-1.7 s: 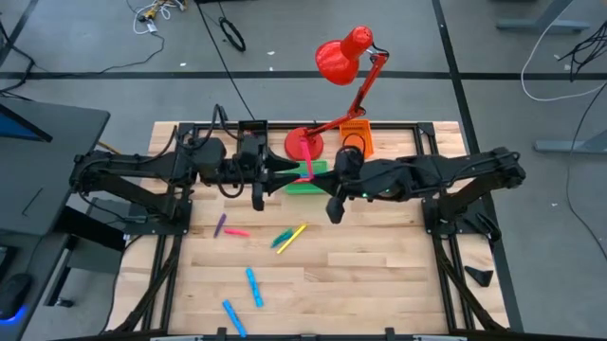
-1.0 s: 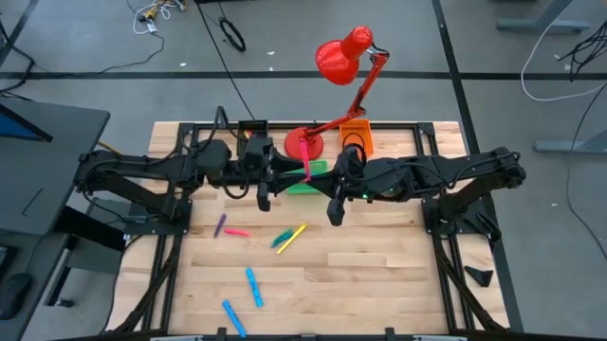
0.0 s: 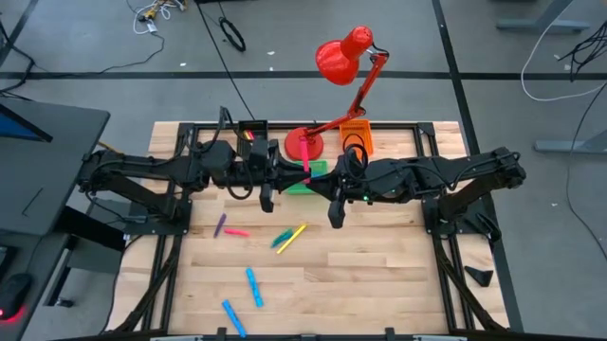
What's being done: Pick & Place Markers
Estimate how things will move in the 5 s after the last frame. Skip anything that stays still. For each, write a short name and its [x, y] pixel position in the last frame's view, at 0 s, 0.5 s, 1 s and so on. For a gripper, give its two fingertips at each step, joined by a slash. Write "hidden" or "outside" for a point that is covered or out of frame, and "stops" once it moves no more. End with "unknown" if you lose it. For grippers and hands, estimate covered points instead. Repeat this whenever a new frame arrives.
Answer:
long pink marker: [305, 162] [285, 152] [266, 142] [246, 133] [243, 131] [240, 129] [238, 124] [243, 126] [248, 133] [252, 139] [253, 142]
robot's left gripper: [311, 173]/[311, 175] [311, 166]/[311, 168] [289, 148]/[290, 150] [251, 143]/[252, 143] [238, 154]/[239, 154] [240, 145]/[242, 144] [242, 131]/[244, 130] [246, 130]/[247, 129] [247, 139]/[249, 138] [255, 143]/[256, 142] [254, 143]/[257, 141]
robot's right gripper: [306, 184]/[307, 181] [310, 184]/[313, 176] [327, 171]/[331, 163] [328, 169]/[332, 160] [328, 169]/[332, 160] [328, 168]/[331, 160] stops

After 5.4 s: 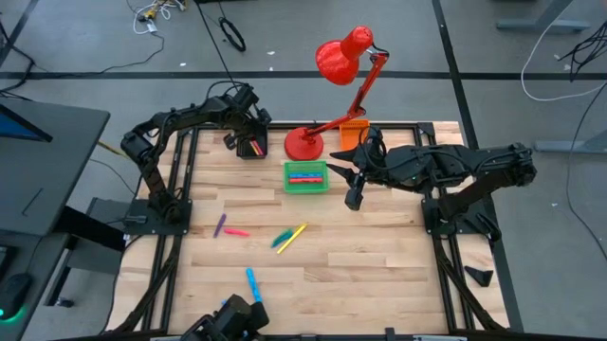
robot's left gripper: [257, 139]/[261, 136] [259, 137]/[268, 131] [266, 131]/[274, 129] [270, 139]/[274, 142] [266, 169]/[263, 174] [263, 190]/[262, 197] [256, 192]/[258, 202] [261, 192]/[266, 204] [252, 191]/[258, 203] [246, 190]/[249, 203] [228, 192]/[230, 205]

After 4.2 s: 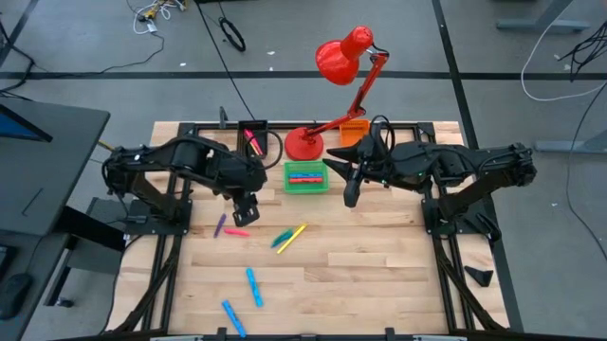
robot's left gripper: [253, 190]/[257, 203] [239, 192]/[241, 204] [225, 197]/[226, 209] [235, 215]/[234, 227] [235, 223]/[234, 235] [236, 227]/[235, 238] [236, 233]/[235, 236] [246, 233]/[246, 235] [264, 220]/[264, 223] [289, 196]/[289, 199] [302, 166]/[302, 169]
robot's right gripper: [323, 159]/[327, 151] [324, 161]/[328, 153] [325, 163]/[329, 155] [325, 163]/[329, 155] [325, 163]/[329, 155] [325, 163]/[329, 155] [325, 163]/[329, 155] [325, 166]/[328, 158] [325, 204]/[324, 196] [327, 215]/[324, 206] [327, 216]/[325, 207]

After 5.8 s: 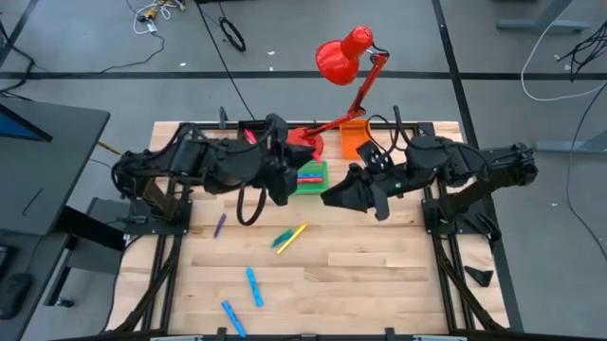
short pink marker: [310, 151] [310, 157] [315, 164] [315, 167] [315, 168] [316, 167] [319, 159] [325, 152] [336, 152] [349, 149] [365, 144]
robot's left gripper: [315, 151]/[315, 154] [313, 156]/[312, 159] [320, 166]/[319, 168] [320, 170]/[319, 171] [320, 173]/[319, 176] [319, 167]/[319, 183] [306, 159]/[311, 186] [290, 158]/[299, 184] [296, 164]/[306, 187] [278, 166]/[283, 192] [258, 154]/[264, 175]
robot's right gripper: [323, 202]/[321, 197] [323, 186]/[319, 187] [314, 187]/[311, 191] [313, 187]/[311, 190] [312, 189]/[312, 189] [312, 185]/[311, 185] [311, 179]/[311, 179] [320, 170]/[319, 170] [331, 163]/[331, 161] [334, 166]/[334, 165] [337, 161]/[337, 159]

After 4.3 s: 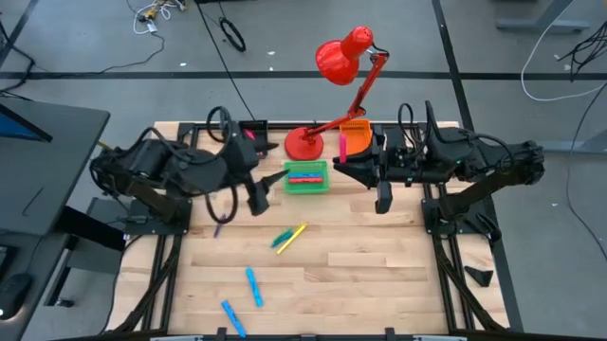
short pink marker: [342, 152] [359, 146] [375, 141] [385, 144] [385, 160] hidden hidden hidden hidden hidden hidden
robot's left gripper: [279, 148]/[289, 173] [266, 160]/[271, 183] [257, 150]/[265, 170] [257, 148]/[265, 168] [257, 148]/[265, 168] [257, 148]/[265, 168] [257, 148]/[265, 168] [258, 149]/[265, 169] stops
robot's right gripper: [333, 165]/[333, 163] [334, 167]/[334, 166] [359, 149]/[360, 148] [388, 145]/[389, 144] [382, 172]/[383, 171] [384, 191]/[386, 190] [374, 174]/[376, 173] [363, 171]/[364, 171] [355, 163]/[357, 163] [351, 152]/[352, 152] [350, 148]/[351, 148]

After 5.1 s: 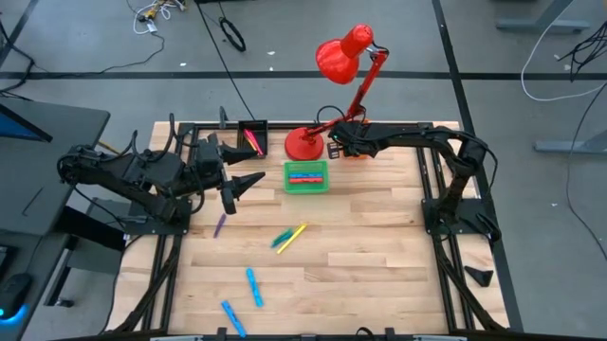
robot's left gripper: [259, 153]/[266, 173] [261, 158]/[266, 179] [261, 158]/[266, 179] [261, 153]/[267, 174] [261, 152]/[267, 172] [261, 153]/[267, 172] [257, 167]/[264, 181] [225, 202]/[238, 208] [192, 217]/[209, 220] [194, 223]/[212, 228] [199, 227]/[216, 231]
robot's right gripper: [350, 148]/[351, 148] [345, 149]/[354, 148] [342, 148]/[351, 147] [349, 156]/[358, 154] [339, 173]/[346, 169] [325, 173]/[327, 164] [327, 180]/[326, 171] [327, 188]/[326, 177] stops

